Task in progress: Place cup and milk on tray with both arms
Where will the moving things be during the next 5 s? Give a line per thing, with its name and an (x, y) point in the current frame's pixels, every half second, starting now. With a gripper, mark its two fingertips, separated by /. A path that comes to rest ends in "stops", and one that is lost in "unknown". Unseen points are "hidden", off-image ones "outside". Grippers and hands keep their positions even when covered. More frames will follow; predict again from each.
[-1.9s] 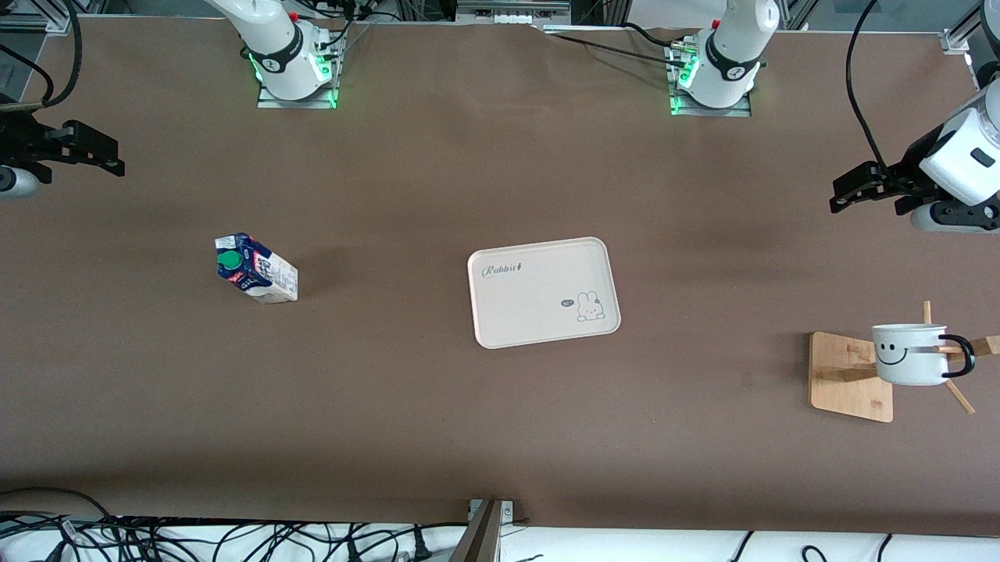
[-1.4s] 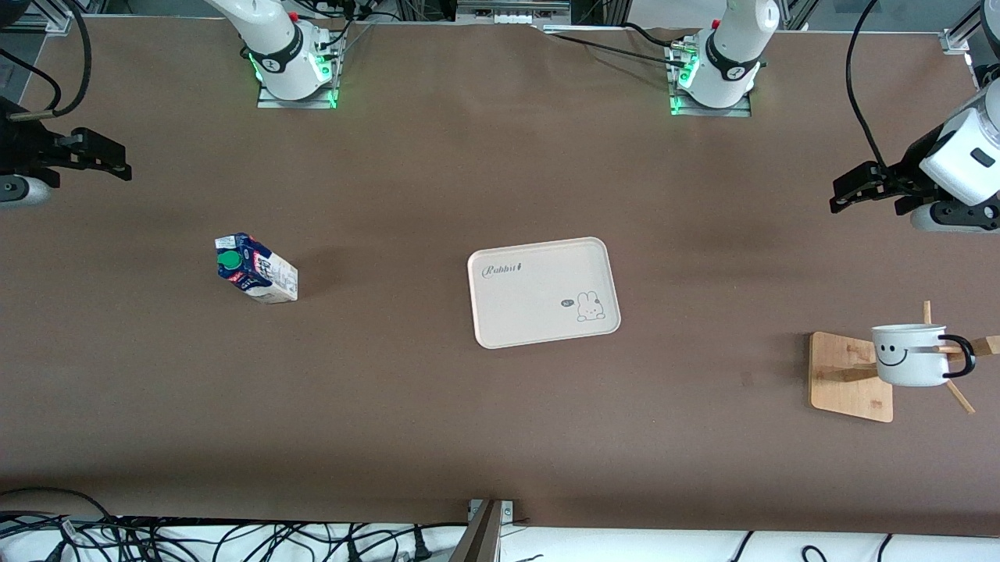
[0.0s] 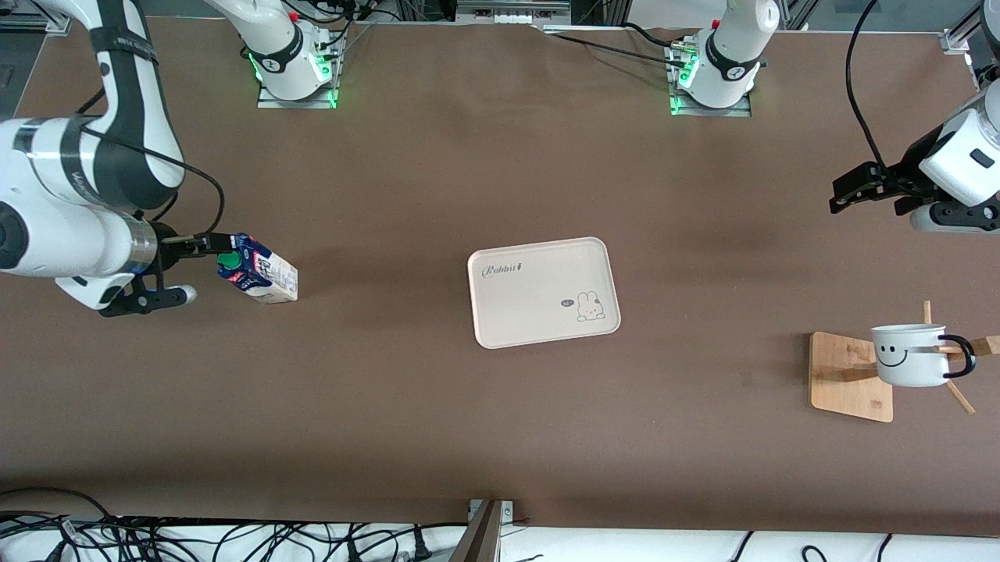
blue and white milk carton: (258, 269) (258, 269) (258, 269) (258, 269) (258, 269) (258, 269) (260, 270) (258, 276) (263, 281) (312, 278) (384, 273)
robot's left gripper: (833, 207)/(893, 210) (832, 207)/(892, 210) (832, 211)/(891, 213) (836, 252)/(892, 251) (835, 289)/(890, 288) (832, 301)/(886, 300) (834, 317)/(890, 318) (831, 328)/(887, 329) (849, 331)/(889, 331) (858, 335)/(892, 335) (871, 337)/(893, 337)
robot's right gripper: (176, 256)/(225, 248) (188, 261)/(236, 254) (199, 262)/(245, 254) (207, 259)/(252, 251) (208, 257)/(253, 249) (211, 256)/(256, 248) (229, 255)/(253, 250) (231, 257)/(252, 253) (226, 262)/(249, 257) (263, 252)/(287, 246) (354, 239)/(380, 234)

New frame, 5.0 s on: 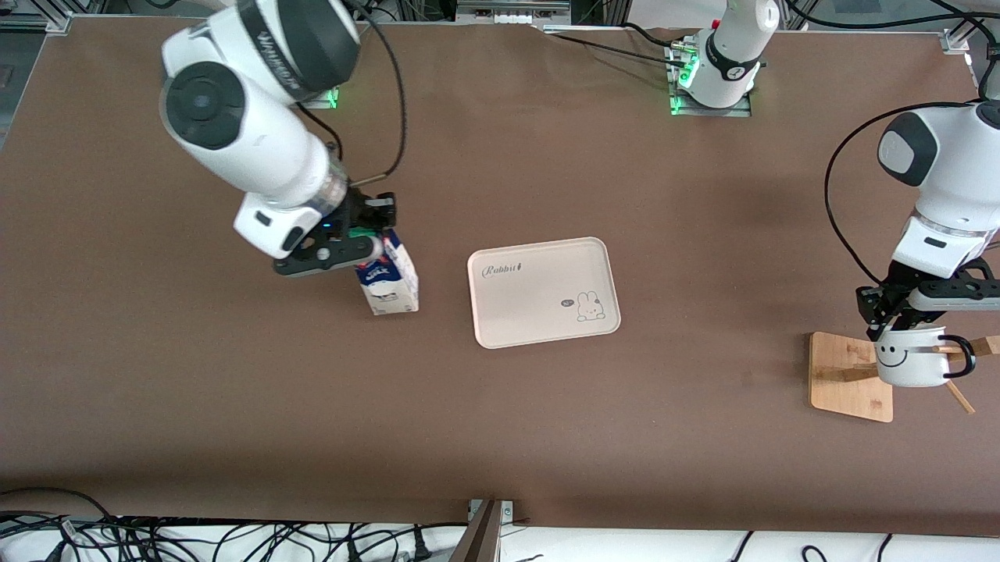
blue and white milk carton: (386, 273) (434, 265) (477, 257) (494, 255) (497, 261) (496, 270) stops
white smiley mug: (916, 354) (919, 359) (921, 362) (905, 361) (865, 347) (810, 309) (762, 281) hidden hidden hidden hidden
robot's left gripper: (872, 337)/(893, 337) (879, 338)/(888, 338) (882, 338)/(886, 338) (869, 340)/(874, 340) (836, 319)/(841, 320) (788, 278)/(792, 279) (749, 242)/(753, 242) (708, 232)/(712, 233) (656, 239)/(659, 239) (625, 250)/(629, 250) (587, 249)/(591, 249)
robot's right gripper: (356, 239)/(382, 234) (423, 240)/(448, 238) (462, 224)/(485, 221) (479, 227)/(502, 225) (480, 235)/(502, 231) (478, 249)/(500, 245) (483, 256)/(506, 251) (467, 260)/(513, 251) (458, 252)/(507, 245) (341, 224)/(400, 224) (199, 235)/(252, 246)

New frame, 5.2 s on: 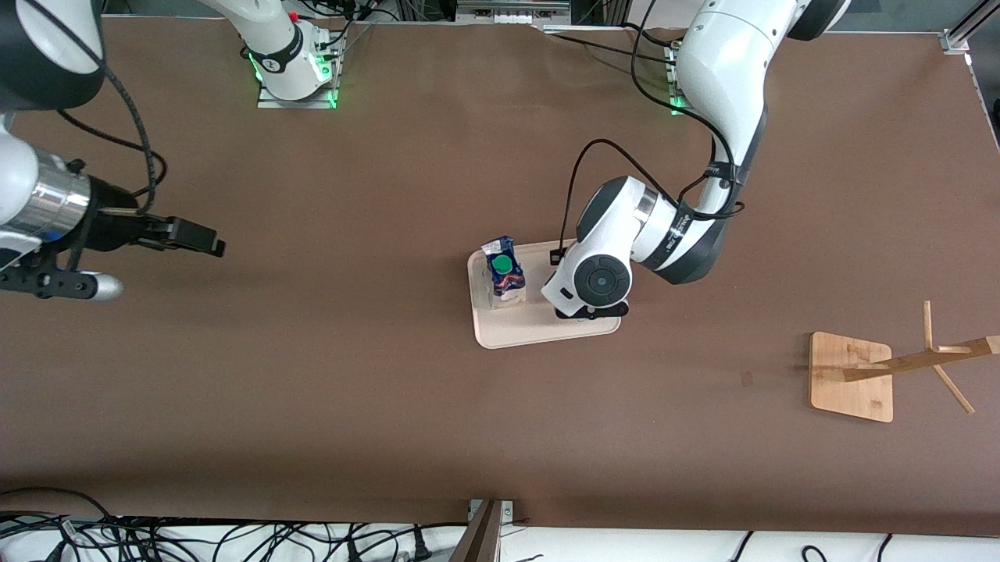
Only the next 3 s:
robot's left gripper: (581, 248)/(584, 248) (570, 251)/(573, 251) (564, 253)/(574, 252) (564, 266)/(588, 262) (627, 279)/(674, 264) (776, 218)/(832, 210) (830, 206)/(889, 203)
robot's right gripper: (167, 244)/(221, 250) (59, 240)/(130, 240) (31, 236)/(103, 231) (22, 218)/(92, 211) (25, 204)/(94, 197) (31, 198)/(99, 191) (33, 198)/(101, 191)

